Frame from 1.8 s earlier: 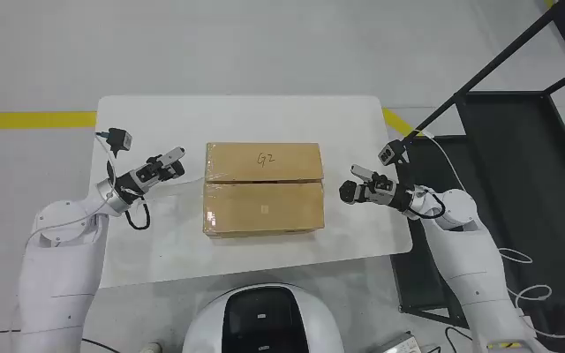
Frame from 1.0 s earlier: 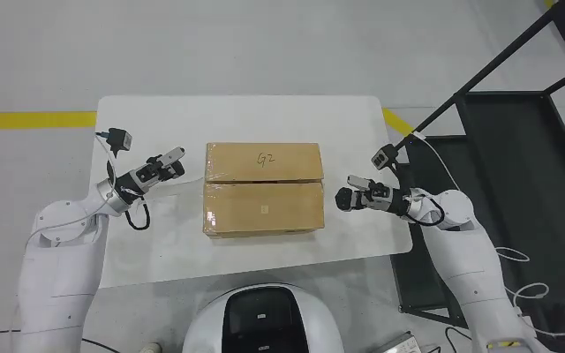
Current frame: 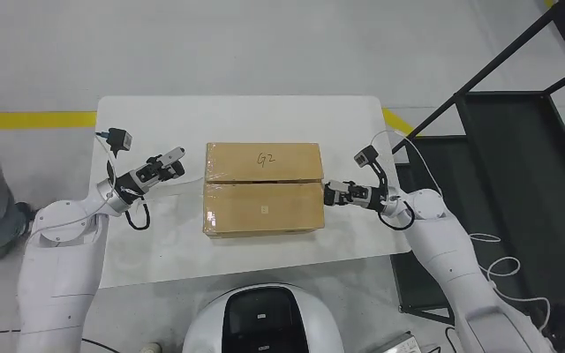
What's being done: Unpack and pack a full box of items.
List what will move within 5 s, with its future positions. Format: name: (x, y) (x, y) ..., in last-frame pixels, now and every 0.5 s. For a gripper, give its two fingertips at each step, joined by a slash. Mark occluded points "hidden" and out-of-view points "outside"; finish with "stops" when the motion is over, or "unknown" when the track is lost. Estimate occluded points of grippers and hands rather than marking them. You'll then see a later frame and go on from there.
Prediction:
cardboard box: (264, 190) (264, 190) (264, 198) (263, 208) (263, 209) (263, 207) (263, 205) (263, 198) (263, 189) stops
robot's left gripper: (184, 160)/(182, 150) (184, 160)/(182, 150) (187, 161)/(185, 152) (193, 155)/(184, 148) (215, 175)/(183, 162) (226, 205)/(207, 192) (226, 194)/(215, 178) (225, 155)/(205, 135) (227, 137)/(206, 116) (227, 137)/(206, 116) (230, 121)/(210, 94)
robot's right gripper: (331, 183)/(319, 192) (340, 173)/(316, 186) (338, 218)/(310, 230) (309, 259)/(304, 265) (300, 261)/(309, 260) (298, 259)/(308, 258) (302, 254)/(311, 255) (304, 250)/(313, 252) (305, 243)/(314, 247) stops

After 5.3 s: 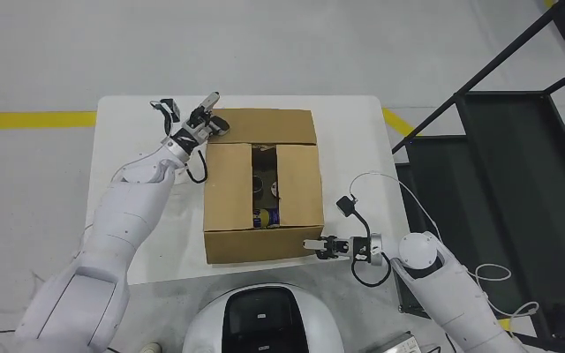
cardboard box: (262, 187) (262, 186) (261, 186) (262, 190) (262, 193) (262, 193) (262, 193) (262, 193) (259, 194) (255, 196) (251, 195)
robot's left gripper: (225, 122)/(216, 93) (219, 133)/(222, 107) (179, 115)/(173, 90) (165, 132)/(150, 117) (158, 156)/(130, 146) (162, 161)/(126, 146) (164, 161)/(127, 145) (145, 167)/(95, 149) (160, 166)/(117, 146) (150, 153)/(108, 131) (133, 130)/(83, 106)
robot's right gripper: (305, 243)/(314, 247) (305, 243)/(314, 247) (303, 228)/(311, 235) (266, 209)/(282, 216) (240, 196)/(261, 200) (250, 177)/(267, 189) (250, 175)/(266, 189) (251, 189)/(269, 206) (226, 203)/(246, 216) (218, 203)/(242, 218) (187, 176)/(200, 196)

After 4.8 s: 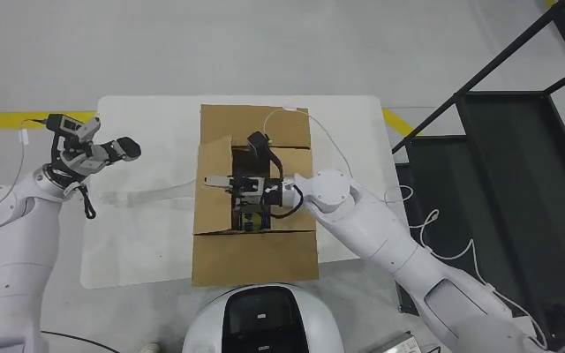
cardboard box: (255, 196) (245, 194) (243, 195) (243, 195) (243, 195) (243, 195) (243, 195) (249, 196) (261, 197) stops
dark metal cylinder: hidden (247, 188) hidden hidden (248, 189) (248, 189) (248, 189) (251, 189) (260, 190) stops
WD-40 spray can: (260, 221) (260, 221) (261, 222) (261, 222) (261, 222) (261, 222) (261, 222) (265, 222) (274, 222) stops
round metal flange: hidden hidden hidden hidden (274, 193) (274, 193) (274, 193) (277, 193) (284, 194) stops
robot's left gripper: (140, 141)/(93, 119) (140, 129)/(91, 103) (171, 160)/(143, 136) (180, 178)/(159, 157) (196, 188)/(181, 171) (186, 188)/(184, 178) (198, 186)/(193, 177) (188, 192)/(191, 187) (210, 191)/(206, 183) (202, 159)/(188, 149) (257, 152)/(251, 144)
robot's right gripper: (207, 178)/(221, 197) (148, 199)/(169, 217) (149, 188)/(175, 205) (242, 151)/(259, 176) (285, 151)/(298, 177) (285, 154)/(299, 179) (286, 151)/(300, 177) (282, 151)/(297, 176) (287, 149)/(301, 176) (311, 148)/(311, 179) (360, 161)/(347, 194)

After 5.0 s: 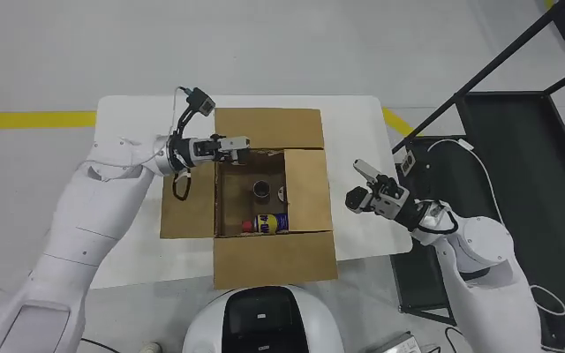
cardboard box: (260, 198) (260, 198) (260, 198) (260, 198) (260, 198) (260, 198) (263, 196) (271, 193) (271, 192) (268, 192) (263, 192)
robot's left gripper: (253, 150)/(246, 142) (270, 156)/(270, 148) (285, 162)/(288, 154) (288, 181)/(303, 181) (296, 161)/(306, 153) (317, 147)/(318, 133) (324, 153)/(324, 139) (292, 147)/(287, 140) (242, 143)/(234, 144) (207, 156)/(203, 152) (184, 162)/(180, 154)
robot's right gripper: (358, 159)/(346, 193) (363, 163)/(348, 197) (362, 164)/(347, 198) (360, 181)/(344, 219) (339, 187)/(323, 227) (330, 192)/(309, 231) (346, 186)/(329, 226) (377, 171)/(352, 203) (358, 168)/(353, 193) (353, 176)/(362, 196) (333, 189)/(340, 212)

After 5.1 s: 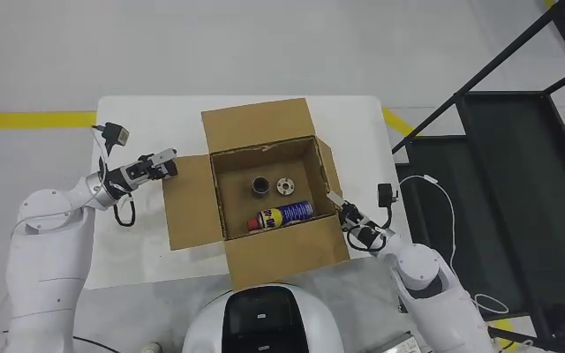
cardboard box: (261, 192) (247, 188) (253, 184) stops
dark metal cylinder: (260, 186) (247, 183) stops
WD-40 spray can: (281, 215) (264, 213) (267, 207) stops
round metal flange: (285, 186) (274, 184) (272, 178) (272, 178) (272, 178) (272, 178) hidden hidden hidden hidden hidden
robot's left gripper: (178, 161)/(173, 152) (171, 162)/(164, 152) (165, 176)/(144, 167) (140, 176)/(116, 165) (141, 176)/(117, 165) (134, 174)/(113, 159) (133, 174)/(113, 159) (133, 174)/(113, 159) (126, 173)/(101, 155) stops
robot's right gripper: (328, 191)/(334, 215) (308, 194)/(314, 220) (314, 175)/(328, 191) (249, 191)/(276, 190) (245, 191)/(273, 189) (236, 199)/(268, 180) (225, 201)/(255, 173) (226, 193)/(255, 160) (230, 203)/(254, 165) stops

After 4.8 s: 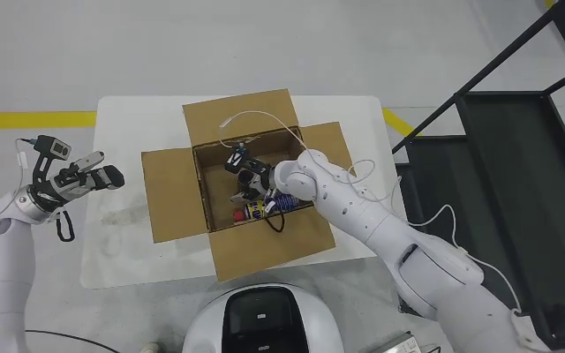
dark metal cylinder: (245, 179) (245, 179) (250, 176) (255, 173) (284, 166) (290, 165) (335, 144) (384, 161) (378, 175) (372, 177) (368, 179)
robot's right gripper: (231, 203)/(254, 167) (232, 197)/(252, 166) (233, 173)/(240, 163) (245, 175)/(251, 162) (286, 167)/(293, 154) (285, 167)/(293, 154) (330, 145)/(340, 133) (377, 160)/(389, 152) (372, 170)/(383, 165) (366, 169)/(377, 165) (360, 174)/(387, 167)

